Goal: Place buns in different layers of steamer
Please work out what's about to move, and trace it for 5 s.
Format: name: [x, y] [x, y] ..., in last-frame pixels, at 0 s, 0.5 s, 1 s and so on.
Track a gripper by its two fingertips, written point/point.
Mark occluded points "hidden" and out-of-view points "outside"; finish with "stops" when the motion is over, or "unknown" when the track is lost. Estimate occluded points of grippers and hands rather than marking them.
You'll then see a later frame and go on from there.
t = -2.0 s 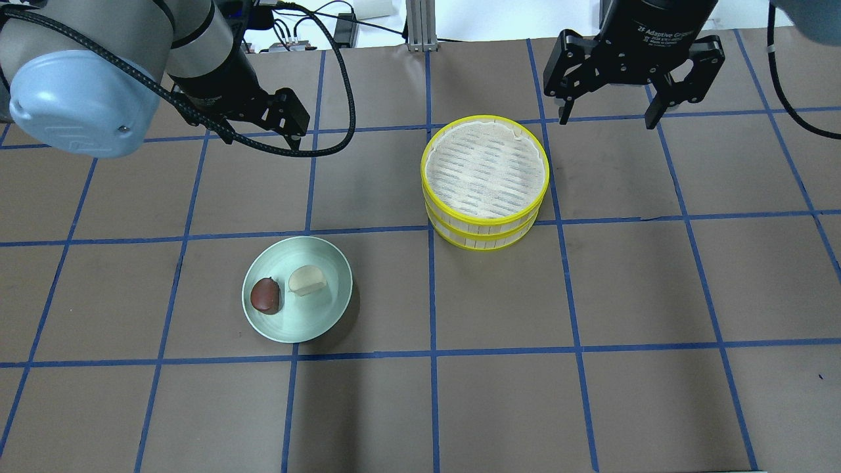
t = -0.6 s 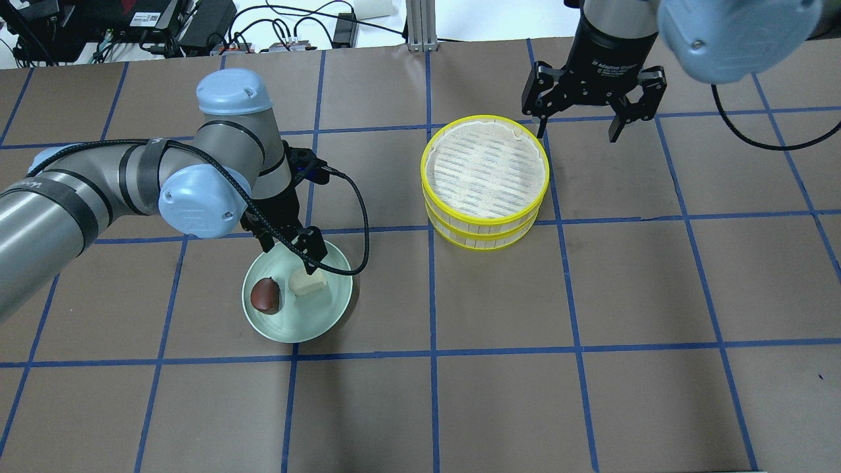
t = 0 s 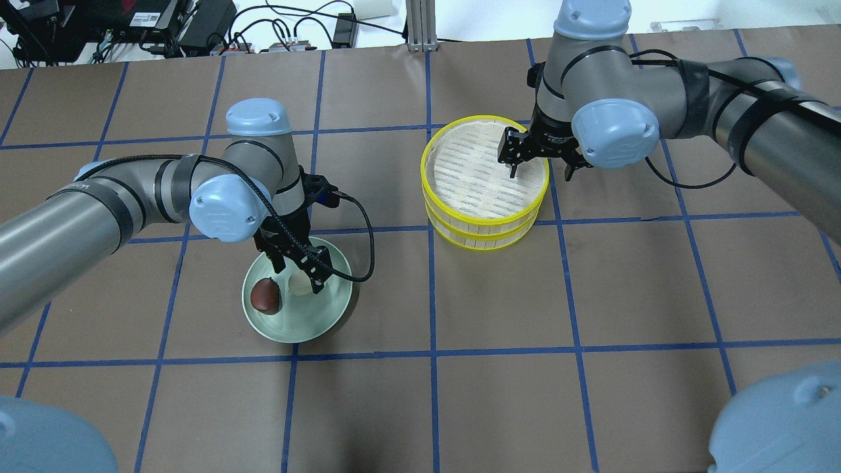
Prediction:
white bun: [304, 281] [302, 281] [309, 255] [315, 229] [354, 217] [402, 208] [450, 199] hidden hidden hidden hidden
yellow-rimmed steamer layer: [485, 175] [485, 175] [504, 167] [524, 159] [550, 159] [579, 161] [608, 163] [594, 160] [569, 157] [534, 158] [480, 166]
robot's left gripper: [283, 274]/[319, 291] [290, 280]/[320, 295] [301, 276]/[312, 281] [312, 234]/[319, 237] [350, 190]/[355, 191] [427, 181]/[432, 182] [456, 197]/[461, 198] [444, 191]/[475, 195] [413, 180]/[459, 189] [334, 183]/[379, 203] [263, 217]/[302, 242]
robot's right gripper: [515, 172]/[565, 176] [524, 180]/[550, 182] [538, 178]/[543, 178] [574, 161]/[579, 161] [646, 155]/[651, 155] [674, 156]/[679, 155] [675, 156]/[680, 156] [675, 156]/[680, 156] [660, 154]/[665, 154] [592, 154]/[597, 154] [541, 170]/[546, 170]

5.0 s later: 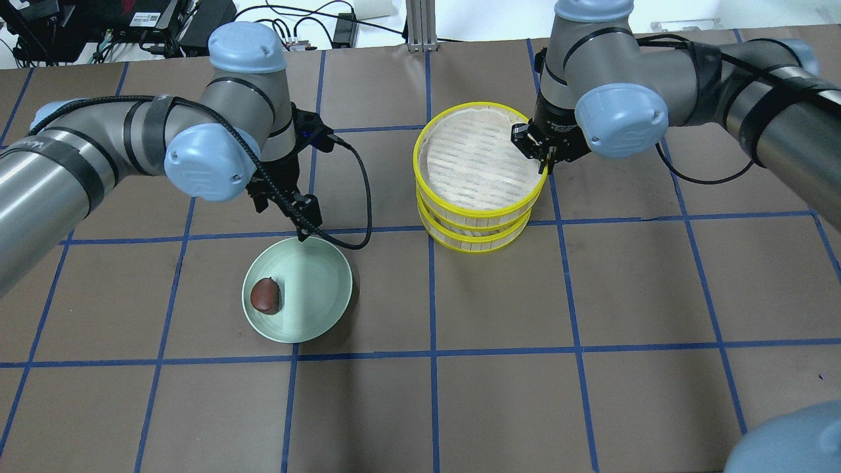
brown bun: [265, 296] [265, 296] [265, 296] [265, 296] [267, 300] [275, 287] [287, 256] [325, 221] [369, 186] [405, 161] [423, 158]
robot's left gripper: [267, 213]/[307, 238] [245, 254]/[281, 277] [248, 272]/[283, 294] [252, 282]/[286, 303] [256, 287]/[287, 306] [270, 297]/[275, 301] [283, 258]/[288, 260] [305, 217]/[308, 219] [341, 180]/[345, 181] [418, 147]/[422, 147] [459, 150]/[463, 149]
robot's right gripper: [543, 169]/[547, 169] [534, 178]/[539, 178] [535, 175]/[540, 175] [539, 173]/[543, 173] [539, 175]/[543, 175] [538, 175]/[542, 175] [537, 176]/[542, 177] [535, 177]/[544, 177] [525, 145]/[575, 148] [563, 100]/[631, 108] [568, 106]/[639, 115]

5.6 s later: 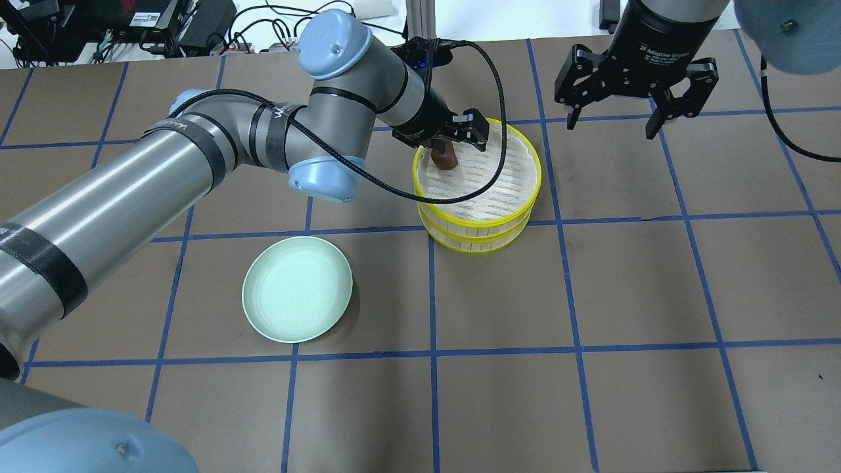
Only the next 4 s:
robot's left gripper: [446, 151]/[482, 148] [425, 145]/[472, 142] [332, 160]/[386, 167] [233, 164]/[295, 167] [205, 180]/[270, 180] stops

